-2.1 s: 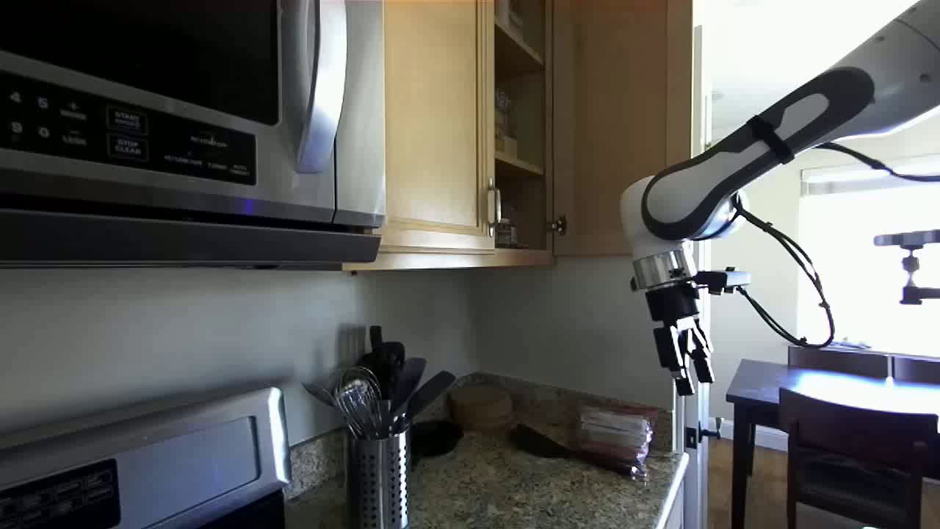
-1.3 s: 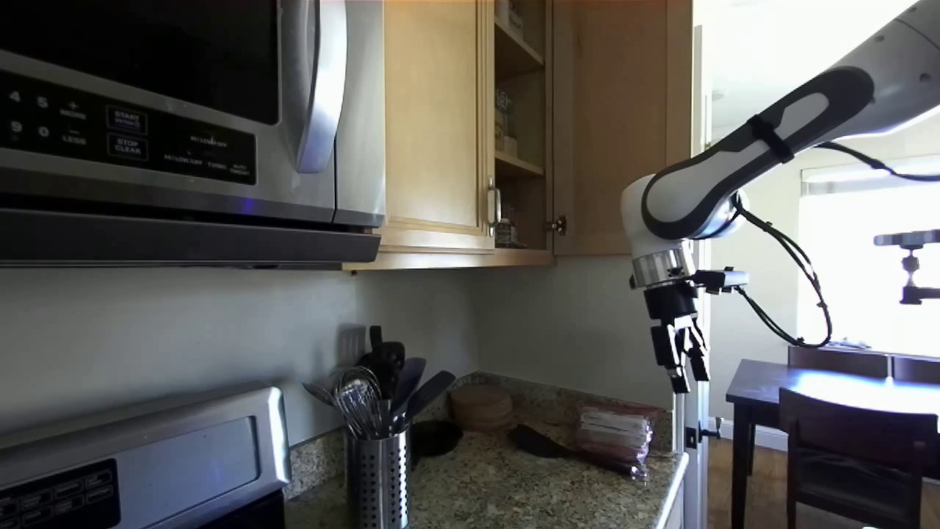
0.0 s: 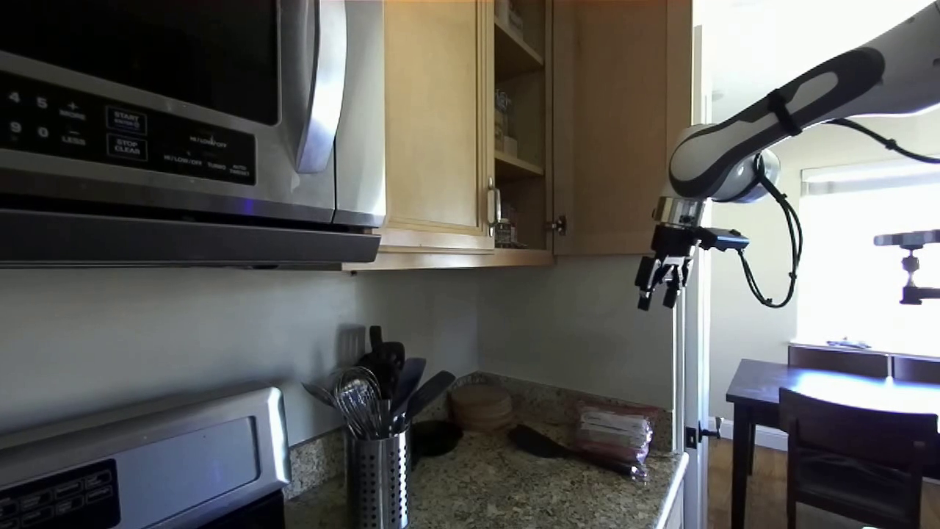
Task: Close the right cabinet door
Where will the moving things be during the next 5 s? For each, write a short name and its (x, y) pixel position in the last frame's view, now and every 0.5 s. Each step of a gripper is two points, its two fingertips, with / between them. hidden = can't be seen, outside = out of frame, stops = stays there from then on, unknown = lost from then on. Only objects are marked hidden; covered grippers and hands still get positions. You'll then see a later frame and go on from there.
wooden cabinet door: (623, 126) (623, 126) (623, 126) (623, 126) (623, 126) (623, 126) (623, 126) (623, 126) (618, 126) (609, 126) (598, 126)
gripper: (667, 306)/(644, 309) (671, 287)/(652, 291) (691, 277)/(673, 280) (709, 250)/(690, 253) (704, 232)/(683, 234) (699, 222)/(678, 227) (691, 232)/(671, 234) (685, 234)/(666, 235) (671, 245)/(657, 244) (649, 246)/(641, 242) (629, 238)/(632, 226)

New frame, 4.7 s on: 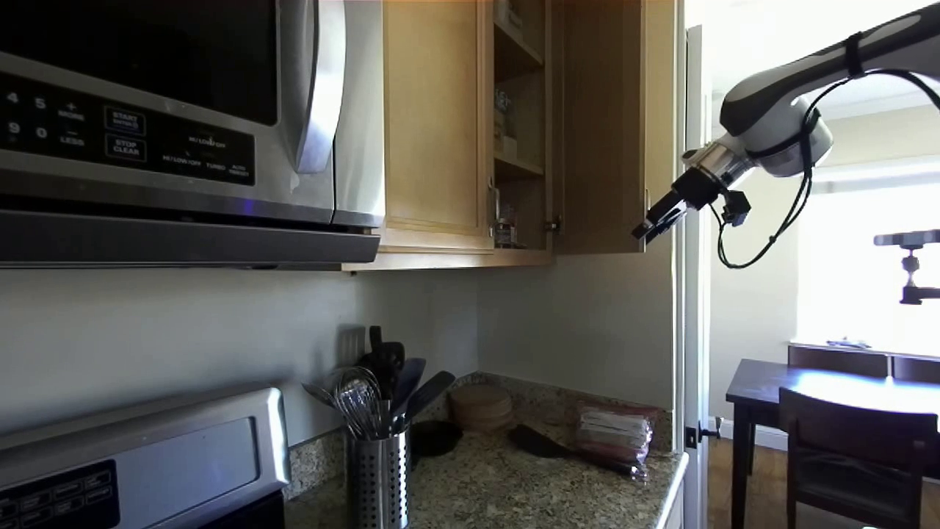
wooden cabinet door: (602, 126) (596, 126) (592, 126) (592, 126) (592, 126) (591, 126) (587, 126) stops
gripper: (641, 243)/(635, 238) (628, 234)/(637, 217) (656, 246)/(664, 234) (671, 250)/(668, 248) (649, 239)/(648, 237) (636, 221)/(636, 219) (625, 210)/(625, 209) (615, 196)/(615, 195) (627, 200)/(627, 199) (637, 218)/(636, 217) (610, 228)/(610, 227)

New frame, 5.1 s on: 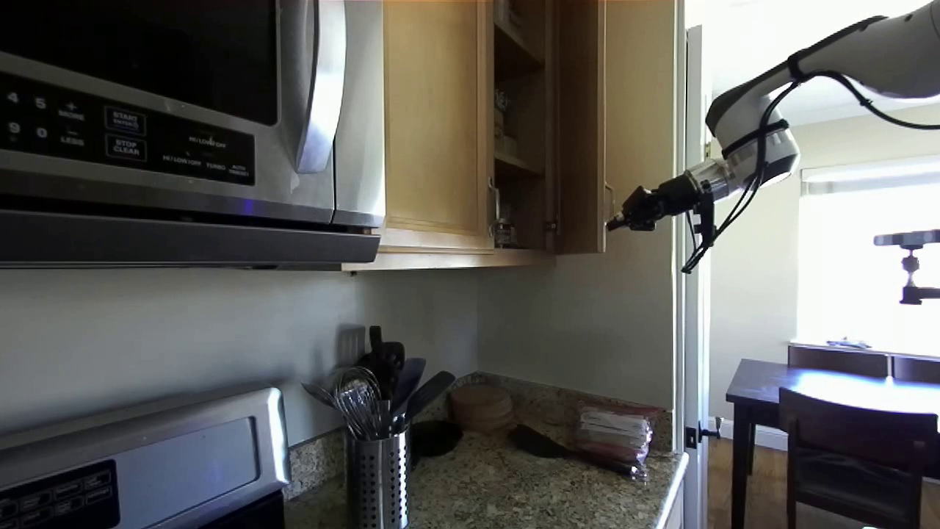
wooden cabinet door: (582, 126) (575, 126) (567, 126) (555, 126) (548, 126) (543, 126) (537, 126) (531, 126) stops
gripper: (608, 229)/(607, 228) (594, 236)/(594, 234) (584, 229)/(584, 227) (567, 218)/(567, 216) (573, 222)/(573, 221) (558, 220)/(558, 218) (531, 217)/(531, 216) (509, 218)/(509, 218) (524, 238)/(523, 238) (583, 272)/(582, 272) (623, 286)/(618, 288)

